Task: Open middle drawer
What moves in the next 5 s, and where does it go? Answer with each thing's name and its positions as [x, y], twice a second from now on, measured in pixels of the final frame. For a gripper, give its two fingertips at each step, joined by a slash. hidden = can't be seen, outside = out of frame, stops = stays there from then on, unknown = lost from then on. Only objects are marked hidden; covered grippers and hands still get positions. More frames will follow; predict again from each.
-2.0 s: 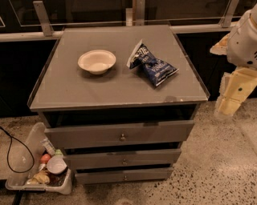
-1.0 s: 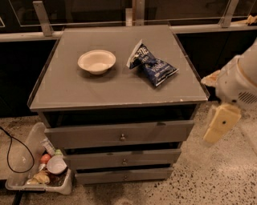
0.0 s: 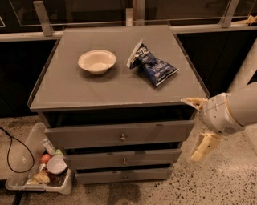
robot gripper: [182, 100]/[193, 160] [181, 102]/[191, 162] [174, 113]/[183, 170] [168, 123]/[177, 178] [167, 129]/[176, 182] [166, 134]/[174, 186] [166, 139]/[173, 191] [165, 146]/[169, 195] [164, 147]/[165, 194] [163, 149]/[161, 193] [159, 147]/[156, 189]

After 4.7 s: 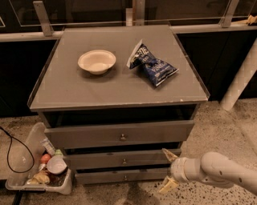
robot gripper: [163, 149]/[160, 193] [157, 146]/[154, 187] [155, 145]/[150, 183] [154, 144]/[149, 181] [154, 143]/[147, 178] [153, 143]/[146, 173] [149, 145]/[145, 164] [148, 148]/[145, 160] [147, 149]/[145, 161] stops

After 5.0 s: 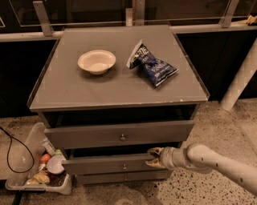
gray drawer with metal knob: [122, 162] [122, 162] [122, 162] [122, 162] [122, 164] [122, 167] [122, 169] [122, 169] [122, 169] [122, 169] [122, 171]
robot gripper: [147, 151]/[146, 163] [147, 151]/[146, 163] [148, 150]/[146, 166] [149, 149]/[146, 171] [149, 153]/[147, 171] [149, 158]/[148, 170] [149, 161]/[148, 174] [149, 161]/[148, 174] [149, 159]/[149, 179] [150, 155]/[149, 186] [150, 162]/[150, 187]

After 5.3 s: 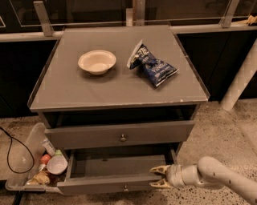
robot gripper: [150, 171]/[150, 184] [150, 172]/[150, 186] [150, 174]/[151, 187] [150, 174]/[151, 188] [150, 175]/[151, 189] [150, 174]/[151, 193] [150, 173]/[152, 197] [150, 177]/[151, 191] [151, 178]/[151, 192] stops

